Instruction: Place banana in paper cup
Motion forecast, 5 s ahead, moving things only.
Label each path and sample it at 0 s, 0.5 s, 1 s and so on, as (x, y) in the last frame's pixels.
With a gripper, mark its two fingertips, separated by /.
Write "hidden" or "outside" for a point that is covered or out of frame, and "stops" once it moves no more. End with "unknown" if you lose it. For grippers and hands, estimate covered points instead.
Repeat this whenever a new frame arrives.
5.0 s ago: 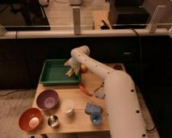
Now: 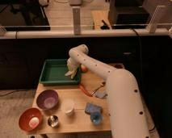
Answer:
robot's right gripper: (70, 70)/(66, 68) (73, 72)/(64, 66) (75, 73)/(62, 65) (75, 73)/(62, 66) (76, 74)/(63, 67) (77, 75)/(63, 68) (77, 76)/(64, 69) (76, 76)/(65, 70) (73, 75)/(67, 72) (70, 73)/(70, 72) (70, 72)/(69, 71)

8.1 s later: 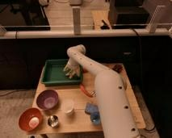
robot's right gripper: (76, 75)/(62, 70) (76, 76)/(62, 71) (76, 76)/(62, 72) (75, 76)/(62, 73) (71, 76)/(66, 74) (69, 74)/(68, 73) (70, 72)/(69, 71) (73, 72)/(67, 69) (70, 70)/(68, 69) (69, 72)/(68, 71) (67, 74)/(66, 74)

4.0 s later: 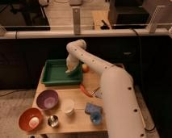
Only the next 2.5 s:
pale yellow banana: (70, 70) (69, 73) (68, 76) (67, 80) (66, 86) (65, 92)
robot's right gripper: (70, 70)/(68, 69) (69, 72)/(68, 71) (67, 74)/(66, 74) (67, 79)/(66, 78) (65, 85)/(64, 85) (66, 91)/(65, 91)

